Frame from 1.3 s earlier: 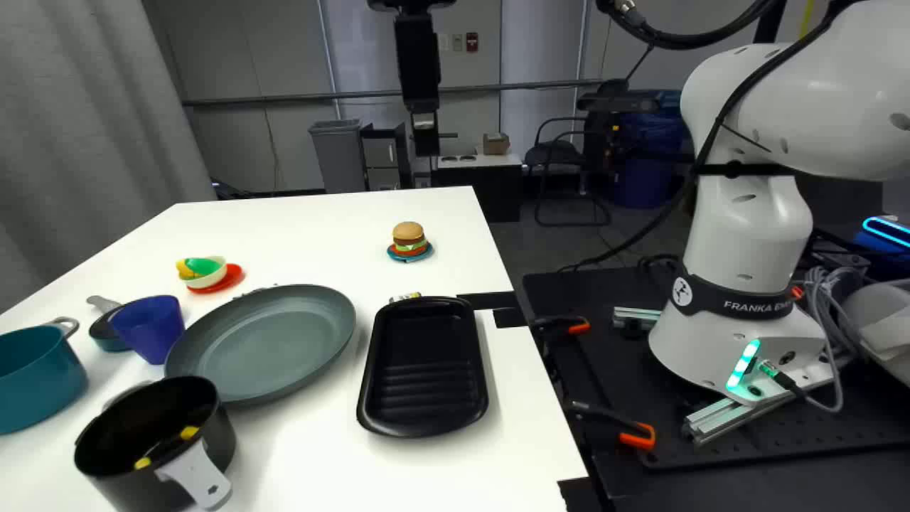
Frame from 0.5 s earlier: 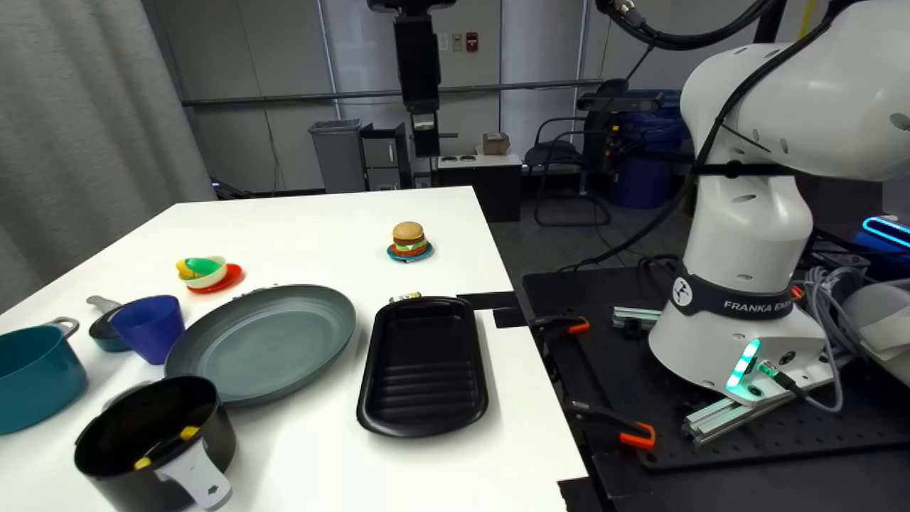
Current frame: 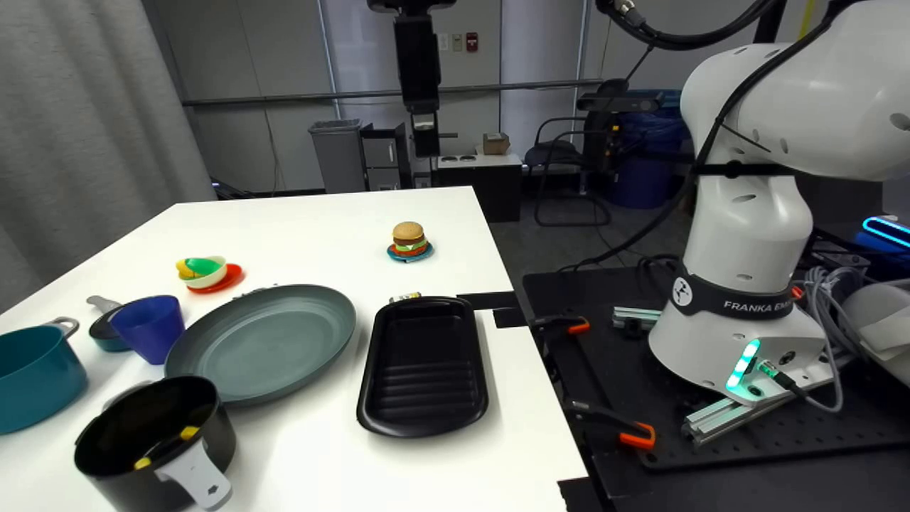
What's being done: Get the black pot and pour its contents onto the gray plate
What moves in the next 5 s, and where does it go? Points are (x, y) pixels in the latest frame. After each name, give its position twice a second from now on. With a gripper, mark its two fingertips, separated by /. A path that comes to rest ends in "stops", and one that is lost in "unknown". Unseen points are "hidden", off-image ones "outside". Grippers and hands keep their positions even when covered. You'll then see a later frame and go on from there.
gripper: (427, 133)/(427, 154) (427, 133)/(427, 154) (428, 139)/(429, 161) (428, 164)/(436, 193) (411, 200)/(425, 241) (380, 296)/(378, 367) (324, 354)/(282, 444) (283, 383)/(211, 479) (270, 386)/(193, 476) (253, 405)/(163, 500) (248, 406)/(154, 494)

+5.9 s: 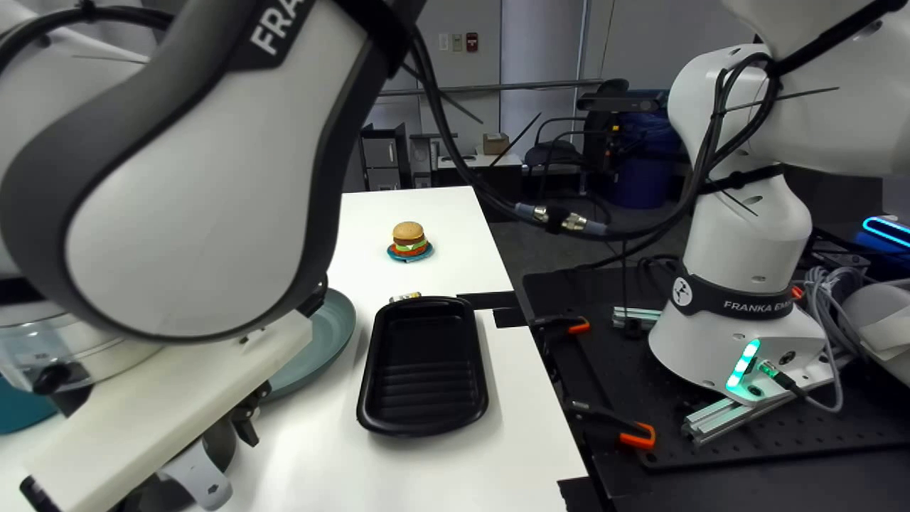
black pot with gray handle: (156, 447) (159, 445) (151, 440) (132, 414) (132, 378) (137, 363) (126, 362) (109, 336) (95, 311) (85, 293) (78, 275)
gripper: (246, 441)/outside (228, 468)/(192, 502) (218, 464)/(190, 491) (191, 440)/(159, 466) (200, 399)/(168, 420) (214, 378)/(183, 392) (179, 385)/(143, 393) (173, 355)/(139, 356) (158, 330)/(127, 321) (145, 309)/(116, 292) (146, 291)/(121, 268)

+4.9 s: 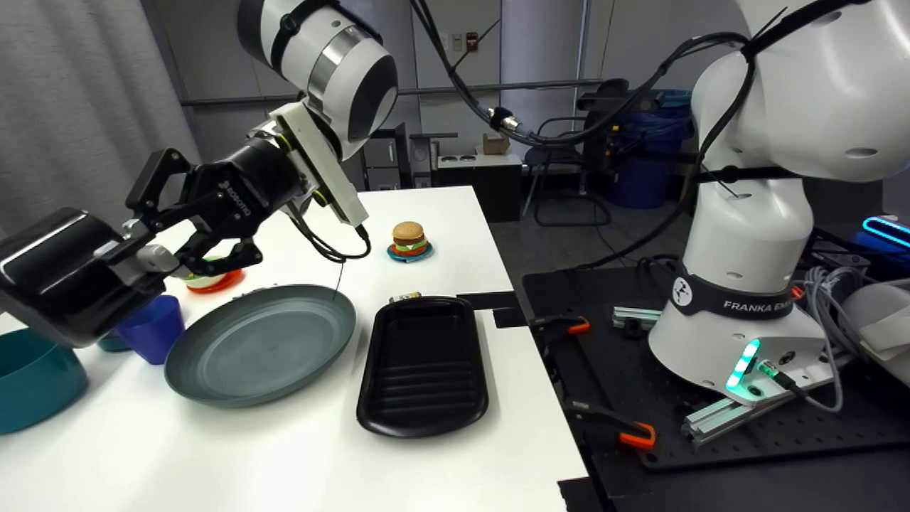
black pot with gray handle: (77, 277) (77, 261) (79, 247) (82, 234) (83, 228) (86, 227) (87, 229) (87, 232) (87, 236) (82, 297) (80, 361)
yellow toy fry: hidden hidden (269, 337) (303, 338) (335, 335) stops
yellow toy fry: hidden hidden hidden (155, 270) (265, 319) (309, 337) stops
yellow toy fry: hidden hidden hidden hidden (232, 358) (219, 362) (211, 366) (207, 368) stops
yellow toy fry: hidden hidden hidden hidden hidden (333, 454) (356, 463) (390, 477) (425, 490) stops
gripper: (145, 293)/(119, 271) (153, 273)/(131, 248) (144, 255)/(125, 226) (147, 236)/(132, 205) (146, 226)/(133, 195) (149, 227)/(137, 195) (150, 225)/(139, 194) (150, 227)/(139, 195) (150, 236)/(139, 204) (163, 293)/(143, 265) (178, 380)/(148, 361)

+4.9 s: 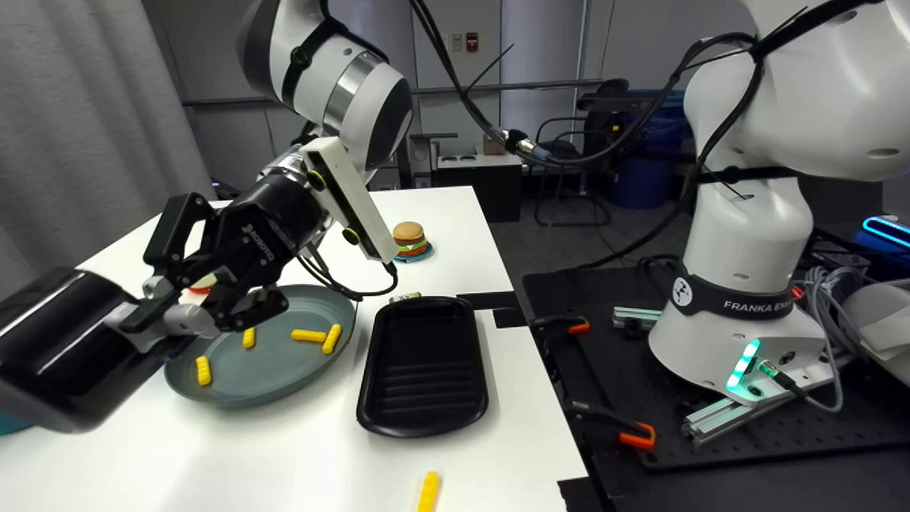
black pot with gray handle: (78, 348) (84, 397) (110, 417) (151, 435) (188, 436) (197, 450) (175, 466) (128, 484) (95, 493) stops
gripper: (172, 358)/(144, 336) (200, 414)/(168, 407) (227, 411)/(199, 417) (276, 414)/(258, 430) (308, 399)/(298, 418) (315, 409)/(311, 432) (292, 427)/(289, 451) (246, 450)/(239, 476) (218, 459)/(207, 492) (218, 433)/outside (207, 424)/outside

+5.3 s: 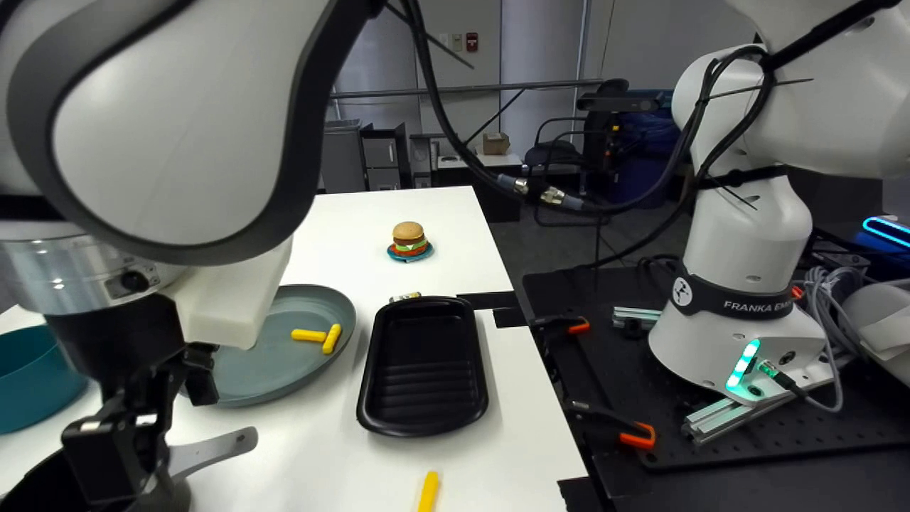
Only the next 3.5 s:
gripper: (205, 405)/(164, 494) (241, 357)/(203, 432) (282, 310)/(249, 372) (311, 279)/(285, 332) (323, 269)/(298, 318) stops

